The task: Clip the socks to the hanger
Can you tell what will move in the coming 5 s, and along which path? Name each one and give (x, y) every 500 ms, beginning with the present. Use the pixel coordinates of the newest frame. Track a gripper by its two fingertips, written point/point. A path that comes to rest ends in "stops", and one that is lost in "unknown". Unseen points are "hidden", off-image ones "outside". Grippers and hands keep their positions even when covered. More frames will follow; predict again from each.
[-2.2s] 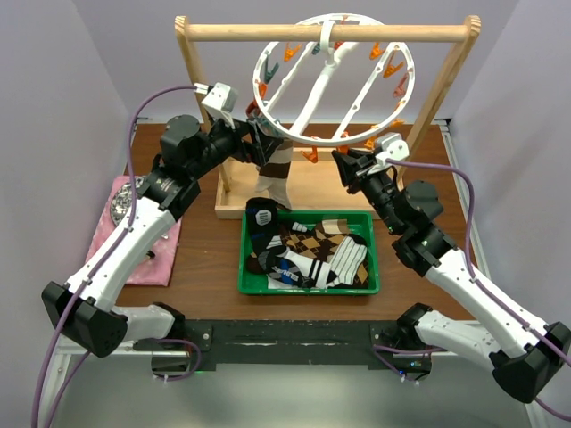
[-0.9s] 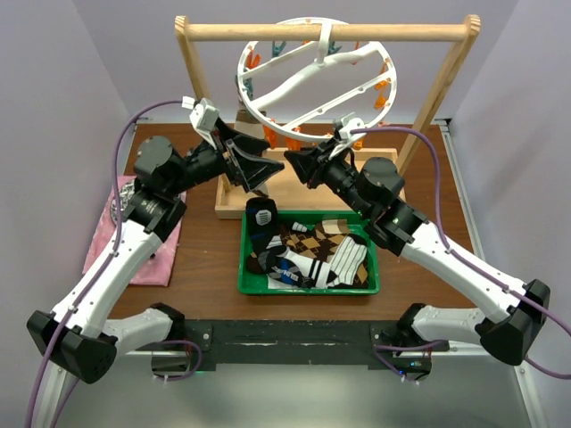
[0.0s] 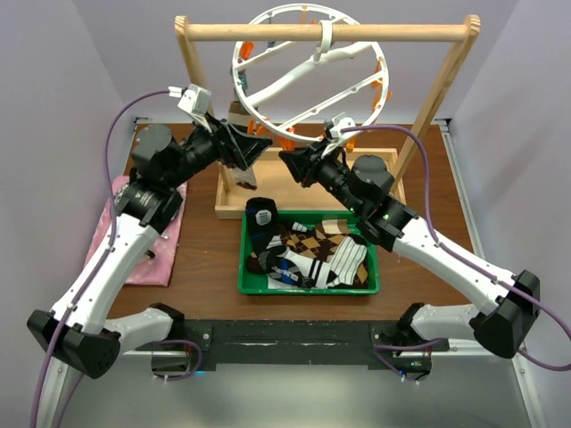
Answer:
white round clip hanger: (310, 75) (311, 74) (310, 73) (310, 73) (311, 72) (313, 71) (321, 73) (326, 75) (327, 76) stops
brown and cream striped sock: (242, 139) (257, 144) (244, 143) (252, 140) (255, 141) (256, 141) (256, 139) (260, 142) stops
robot's left gripper: (251, 129)/(270, 139) (259, 139)/(270, 147) (276, 141)/(285, 149) (279, 138)/(289, 146) (281, 137)/(291, 143) (287, 137)/(293, 140) (289, 137)/(293, 139) (285, 136)/(290, 139) (284, 135)/(289, 138) stops
robot's right gripper: (281, 152)/(285, 150) (280, 152)/(284, 150) (280, 152)/(284, 150) (280, 152)/(284, 150) (280, 152)/(284, 150) (279, 151)/(283, 149) (276, 161)/(287, 154) (295, 163)/(305, 156) (276, 164)/(286, 159) (275, 157)/(283, 153) (276, 151)/(286, 145)

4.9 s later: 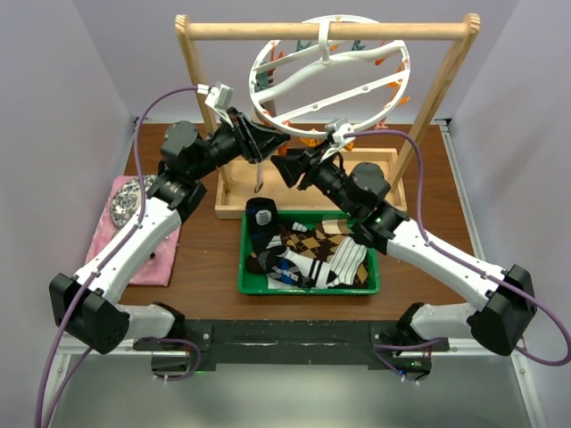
white round clip hanger: (329, 78) (331, 80) (330, 80) (331, 81) (331, 81) (332, 82) (334, 83) (335, 83) (341, 85) (336, 83) (331, 80)
robot's left gripper: (283, 132)/(288, 134) (285, 135)/(290, 138) (284, 135)/(289, 138) (281, 136)/(290, 140) (278, 136)/(289, 140) (278, 133)/(286, 136) (280, 133)/(285, 135) (280, 133)/(285, 136) (281, 138)/(286, 141) (276, 132)/(282, 135) (270, 126)/(276, 130)
robot's right gripper: (273, 155)/(284, 149) (279, 149)/(284, 148) (279, 149)/(283, 147) (279, 149)/(283, 147) (279, 148)/(283, 146) (278, 147)/(282, 145) (278, 146)/(282, 144) (274, 150)/(285, 145) (297, 167)/(313, 159) (299, 191)/(313, 182) (298, 197)/(312, 188)

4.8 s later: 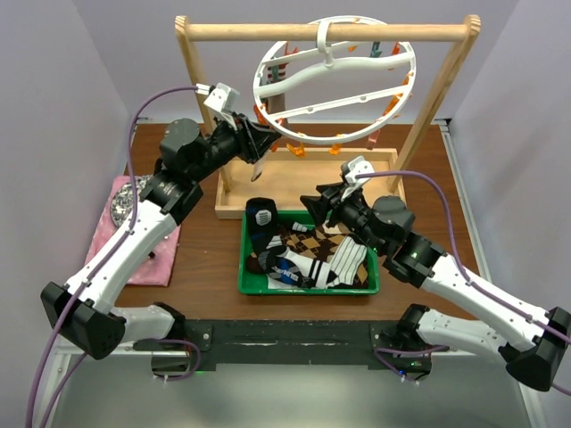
white sock with black cuff stripes: (306, 268) (306, 268) (306, 268) (306, 268) (306, 268) (305, 268) (304, 265) (303, 262) (303, 228) (290, 226) (276, 226)
robot's right gripper: (302, 196)/(316, 187) (288, 199)/(301, 190) (267, 191)/(277, 184) (319, 225)/(333, 222) (342, 268)/(358, 269) (316, 267)/(328, 267) (316, 266)/(326, 266) (321, 255)/(321, 255) (332, 204)/(332, 204) (285, 226)/(285, 226) (232, 239)/(232, 238)

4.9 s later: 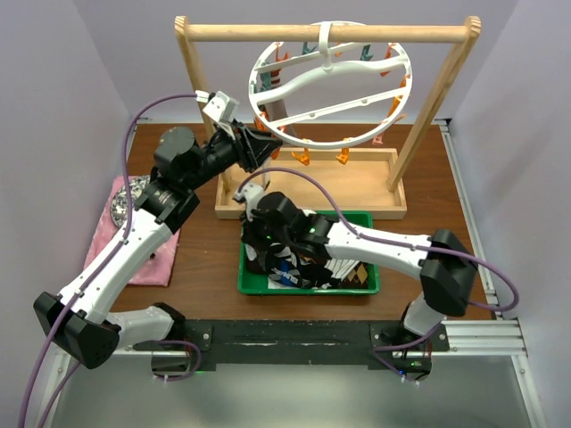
white sock with black cuff stripes: (278, 225) (263, 230) (263, 230) (263, 230) (263, 230) (263, 230) (263, 228) (269, 222) (275, 217) (284, 208) (295, 196)
brown and cream striped sock: (265, 144) (260, 144) (259, 144) (260, 144) (262, 143) (260, 144) (263, 143) (261, 145) (259, 146) (257, 150) (255, 155)
robot's left gripper: (275, 136)/(281, 140) (274, 135)/(279, 139) (271, 134)/(277, 138) (271, 134)/(276, 138) (270, 133)/(276, 137) (270, 133)/(276, 137) (269, 133)/(275, 137) (270, 134)/(276, 137) (274, 135)/(279, 140) (283, 141)/(286, 146) (287, 144)/(290, 149)
robot's right gripper: (243, 238)/(243, 238) (225, 246)/(227, 244) (221, 259)/(236, 240) (221, 258)/(226, 231) (230, 280)/(227, 256) (232, 261)/(230, 247) (236, 249)/(236, 249) (250, 216)/(250, 216) (273, 203)/(273, 203) (284, 191)/(284, 191) (297, 173)/(297, 173)

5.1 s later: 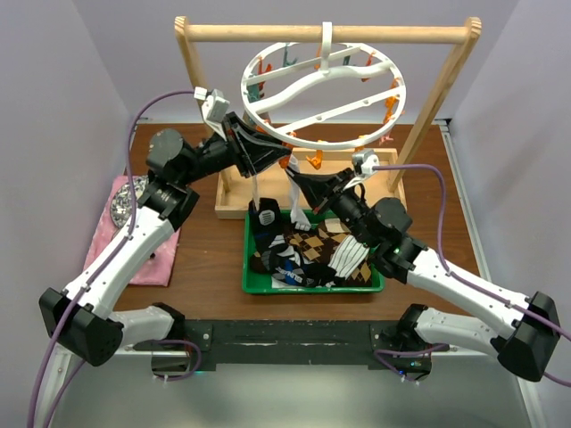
white sock with black cuff stripes: (296, 194) (290, 198) (289, 198) (286, 203) (284, 203) (284, 201) (284, 201) (277, 199) (279, 198) (282, 199) (291, 196)
brown and cream striped sock: (255, 156) (257, 155) (257, 156) (259, 156) (259, 157) (259, 158) (262, 158) (265, 159) stops
robot's right gripper: (295, 175)/(295, 175) (285, 189)/(285, 189) (291, 185)/(291, 185) (293, 184)/(293, 184) (291, 181)/(291, 181) (290, 179)/(290, 179) (288, 174)/(288, 174) (284, 180)/(284, 180) (284, 175)/(284, 175) (286, 175)/(286, 175) (289, 178)/(292, 172)

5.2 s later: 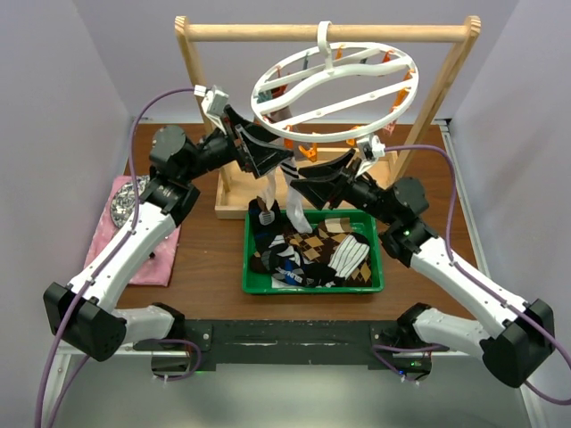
white round clip hanger: (334, 91) (331, 86) (328, 89) (319, 89) (321, 90) (331, 86) (327, 92) stops
white sock with black cuff stripes: (295, 194) (282, 171) (274, 176) (276, 176) (277, 172) (285, 183) (270, 176) (272, 150) (259, 153) (259, 157) (259, 160)
brown and cream striped sock: (269, 160) (265, 150) (268, 125) (252, 142) (260, 137) (259, 148) (274, 111) (292, 109) (273, 105) (276, 107) (280, 108)
robot's left gripper: (279, 134)/(292, 150) (260, 116)/(278, 128) (252, 105)/(271, 115) (247, 107)/(265, 121) (249, 110)/(266, 124) (252, 127)/(264, 144) (263, 140)/(266, 164) (266, 138)/(272, 160) (266, 144)/(272, 163) (270, 142)/(275, 151) (273, 143)/(275, 145)
robot's right gripper: (292, 181)/(299, 170) (311, 198)/(326, 180) (357, 170)/(381, 159) (331, 166)/(352, 152) (330, 158)/(345, 148) (324, 157)/(330, 152) (281, 160)/(287, 155) (269, 161)/(274, 157) stops

